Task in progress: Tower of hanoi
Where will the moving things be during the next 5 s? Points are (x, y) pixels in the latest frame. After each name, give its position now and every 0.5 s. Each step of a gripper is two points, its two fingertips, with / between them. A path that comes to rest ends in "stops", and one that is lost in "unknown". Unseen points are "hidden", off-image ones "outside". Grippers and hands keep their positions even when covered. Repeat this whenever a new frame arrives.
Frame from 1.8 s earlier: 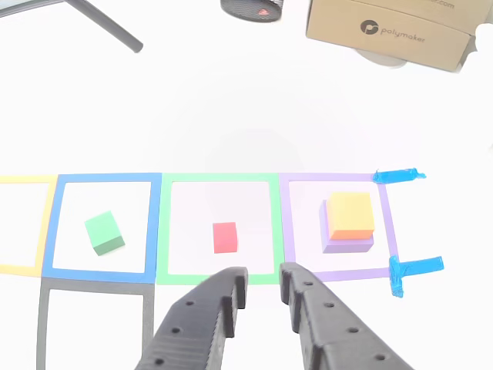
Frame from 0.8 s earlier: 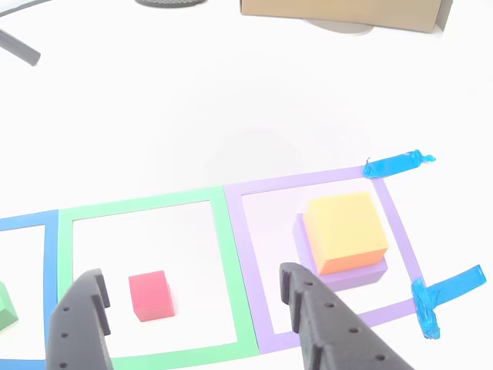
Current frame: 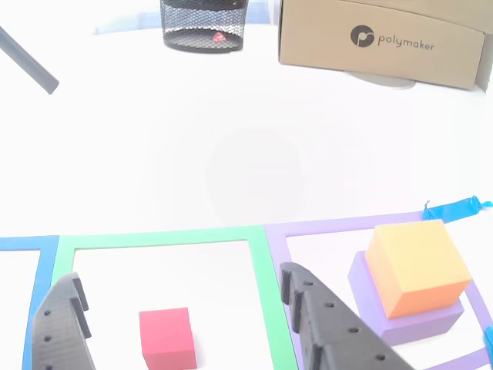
red cube: (168, 340) (165, 308) (191, 294) (216, 281) (234, 274) (240, 278) stops
orange block: (417, 269) (465, 222) (475, 211) (486, 199) (491, 216) (491, 275) (488, 308) (453, 301) hidden hidden hidden
grey robot gripper: (72, 275)/(287, 266) (72, 275)/(287, 266) (95, 273)/(287, 266) (117, 270)/(287, 266) (145, 268)/(287, 266) (182, 267)/(288, 266) (197, 267)/(288, 266) stops

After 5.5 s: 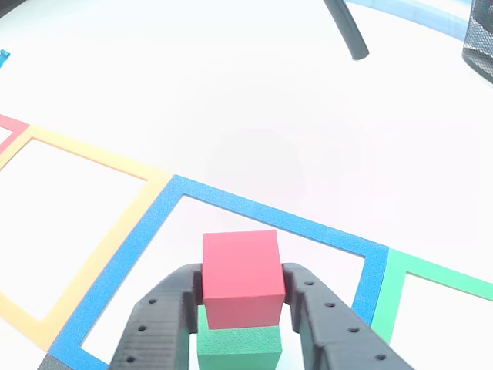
red cube: (243, 279) (243, 279) (243, 279) (241, 288) (235, 351) (145, 274) (99, 245) hidden hidden hidden hidden
orange block: hidden hidden hidden hidden hidden (475, 291) (364, 239) (271, 230) (214, 239) (193, 255) (173, 271)
grey robot gripper: (197, 267)/(288, 266) (197, 267)/(288, 266) (197, 267)/(288, 266) (152, 268)/(287, 266) (191, 267)/(287, 266) (235, 269)/(287, 266) (241, 270)/(287, 266) (202, 268)/(287, 266) (154, 269)/(287, 266) (109, 275)/(287, 266) (63, 280)/(287, 266)

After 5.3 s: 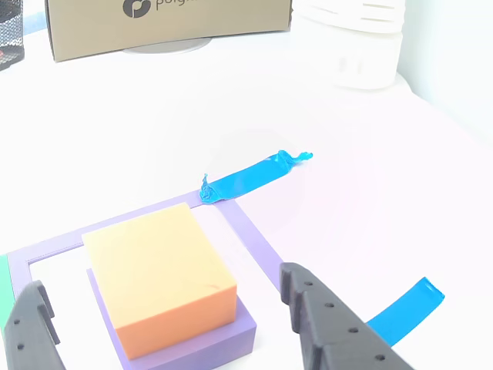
red cube: hidden hidden hidden hidden hidden (44, 252) (13, 267) hidden hidden hidden hidden
orange block: (160, 281) (189, 287) (213, 270) (213, 270) (213, 270) (213, 270) (213, 270) (213, 270) (213, 270) (213, 270) (210, 284)
grey robot gripper: (36, 284)/(287, 266) (58, 278)/(287, 266) (135, 267)/(290, 265) (135, 267)/(290, 265) (135, 267)/(290, 265) (135, 267)/(290, 265) (135, 267)/(290, 265) (135, 267)/(290, 265) (135, 267)/(290, 265) (135, 267)/(289, 265) (116, 269)/(288, 265)

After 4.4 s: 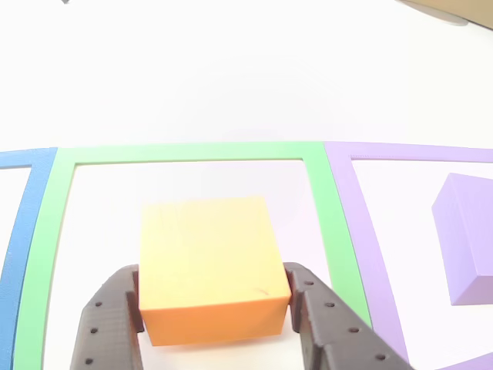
red cube: hidden hidden hidden hidden (137, 214) (148, 203) (154, 201) (159, 250) (160, 278) (152, 279) (183, 294)
orange block: (213, 270) (211, 278) (206, 310) (209, 333) (249, 262) (273, 226) (309, 236) (368, 303) (410, 346) (438, 358) (472, 365)
grey robot gripper: (135, 267)/(290, 265) (125, 268)/(288, 265) (116, 271)/(287, 266) (226, 268)/(287, 266) (237, 269)/(287, 266) (241, 270)/(287, 266) (237, 269)/(287, 266) (142, 271)/(287, 266) (79, 274)/(287, 266) (77, 274)/(287, 266) (85, 272)/(287, 266)

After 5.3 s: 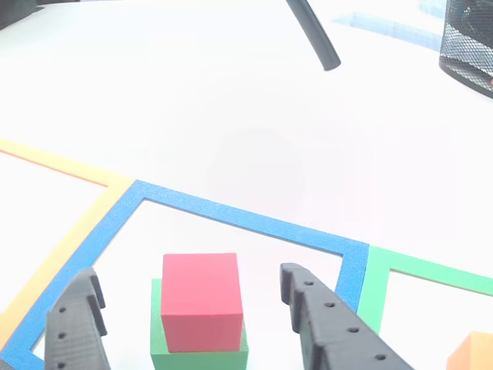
red cube: (202, 302) (227, 290) (242, 284) (243, 287) stops
orange block: (491, 368) (491, 368) (491, 368) hidden (354, 367) (287, 323) (188, 311) (96, 342) (14, 364) hidden hidden
grey robot gripper: (89, 271)/(287, 266) (138, 268)/(288, 266) (174, 267)/(288, 266) (190, 267)/(289, 266) (196, 267)/(289, 266) stops

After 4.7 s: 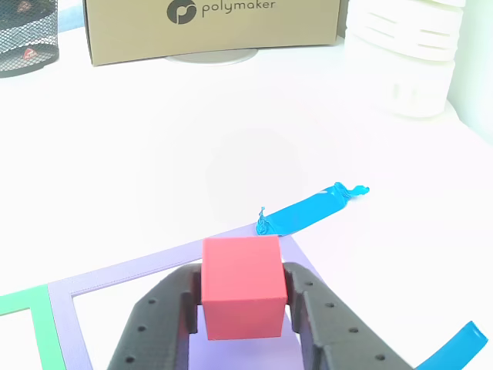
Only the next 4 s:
red cube: (243, 288) (243, 288) (243, 274) (240, 319) (266, 357) (337, 273) (374, 290) (458, 250) hidden
orange block: hidden hidden hidden hidden hidden (178, 308) (254, 298) (315, 232) (388, 263)
grey robot gripper: (196, 267)/(289, 266) (196, 267)/(289, 266) (166, 266)/(290, 265) (132, 267)/(287, 266) (230, 268)/(287, 266) (241, 270)/(287, 266) (241, 270)/(287, 266) (241, 270)/(287, 266) (94, 271)/(287, 266)

